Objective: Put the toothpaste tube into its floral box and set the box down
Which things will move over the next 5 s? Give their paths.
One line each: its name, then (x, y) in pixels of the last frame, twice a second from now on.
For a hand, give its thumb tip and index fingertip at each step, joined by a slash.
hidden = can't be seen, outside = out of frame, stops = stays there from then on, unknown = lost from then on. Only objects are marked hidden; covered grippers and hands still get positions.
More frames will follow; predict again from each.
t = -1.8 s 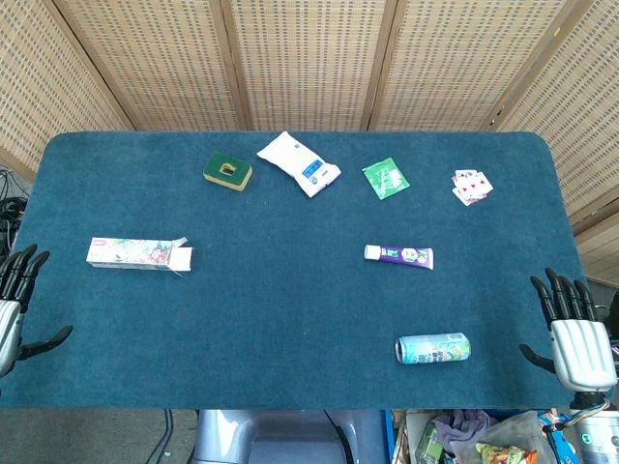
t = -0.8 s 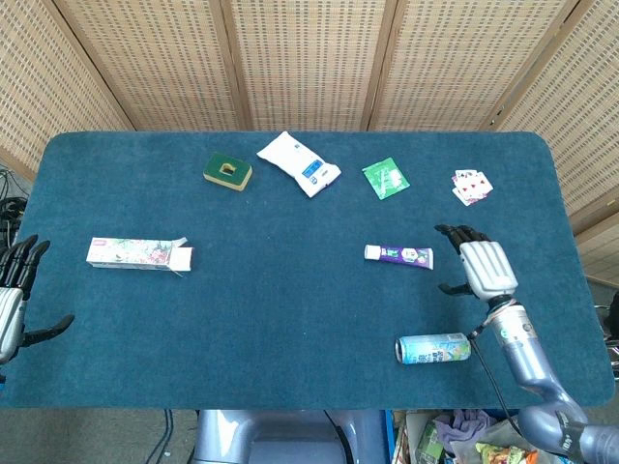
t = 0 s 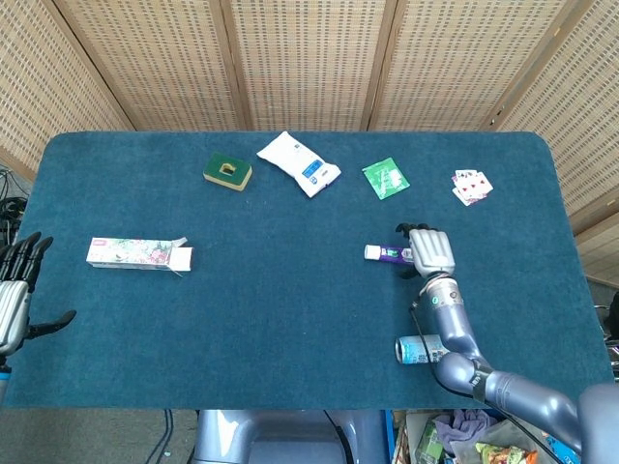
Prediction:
purple toothpaste tube: (399, 256) (399, 256) (399, 256) (400, 255) (398, 253) (402, 256) (410, 261) (412, 261) (414, 260) (417, 255) (425, 248)
floral toothpaste box: (139, 254) (139, 254) (139, 254) (139, 254) (139, 254) (139, 254) (139, 254) (139, 254) (142, 255) (170, 245) (239, 231)
left robot hand: (75, 311)/(52, 237) (71, 309)/(47, 234) (71, 308)/(45, 233) (70, 307)/(44, 233) (74, 304)/(50, 231) (85, 282)/(81, 211) (100, 278)/(108, 216) (123, 273)/(136, 217) (136, 271)/(146, 229) (164, 263)/(168, 227) (230, 248)/(238, 211)
right robot hand: (402, 276)/(397, 230) (397, 272)/(393, 232) (403, 269)/(399, 237) (407, 265)/(405, 241) (406, 263)/(405, 241) (412, 266)/(410, 245) (418, 269)/(416, 248) (421, 269)/(419, 248) (423, 268)/(421, 247) (427, 263)/(424, 242) (436, 256)/(433, 236)

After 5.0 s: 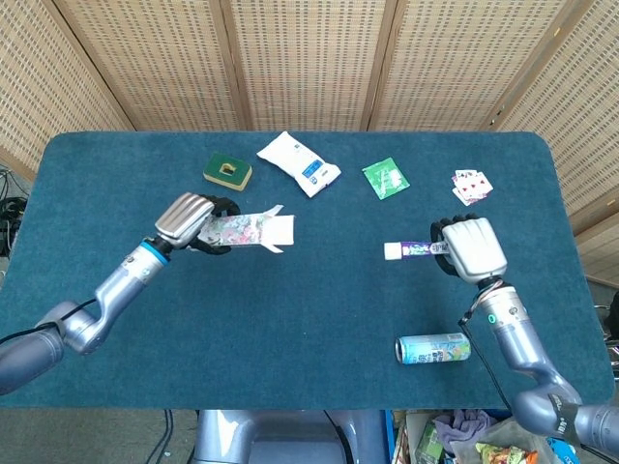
purple toothpaste tube: (425, 248) (434, 252) (435, 255) (425, 259) (418, 258) (415, 256) (409, 256) (399, 255) hidden hidden hidden
floral toothpaste box: (239, 231) (277, 228) (304, 240) (325, 246) (338, 249) (349, 250) (359, 250) (371, 253) (380, 251) (388, 247) (375, 229)
left robot hand: (230, 248)/(238, 211) (261, 241)/(279, 206) (285, 251)/(308, 218) (306, 257)/(331, 223) (320, 260)/(344, 225) (329, 261)/(353, 226) (339, 263)/(361, 226) (354, 269)/(372, 231) (369, 269)/(379, 230) (376, 266)/(380, 228) (368, 250)/(365, 212)
right robot hand: (436, 256)/(433, 236) (444, 261)/(443, 239) (446, 264)/(445, 242) (437, 268)/(435, 246) (430, 267)/(427, 246) (428, 265)/(425, 243) (425, 264)/(420, 241) (422, 262)/(411, 233) (422, 259)/(407, 230) (425, 251)/(411, 214) (465, 242)/(451, 180)

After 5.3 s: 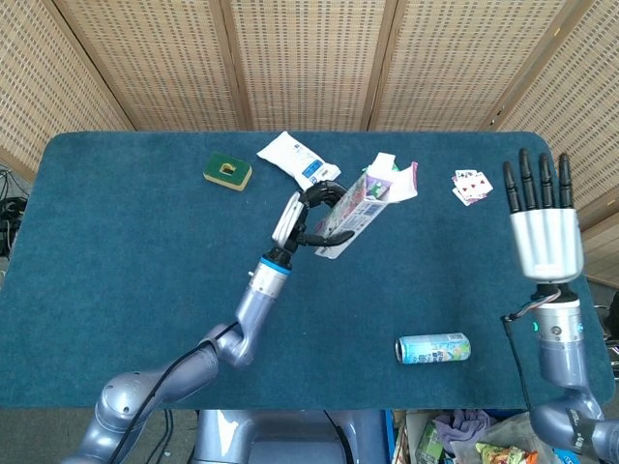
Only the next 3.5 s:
purple toothpaste tube: (361, 206) (336, 201) hidden hidden hidden hidden hidden hidden
floral toothpaste box: (358, 210) (320, 206) (301, 207) (293, 222) (277, 249) (275, 253) stops
left robot hand: (353, 233)/(346, 193) (318, 227)/(312, 181) (299, 223)/(301, 174) (291, 231)/(301, 193) (278, 259)/(294, 233) (269, 266)/(294, 231) (249, 253)/(272, 208) (144, 259)/(135, 188)
right robot hand: (522, 242)/(507, 162) (556, 237)/(547, 162) (555, 237)/(546, 162) (550, 237)/(541, 163) (545, 239)/(536, 166) (541, 239)/(533, 166) (541, 241)/(543, 168) (518, 276)/(527, 207)

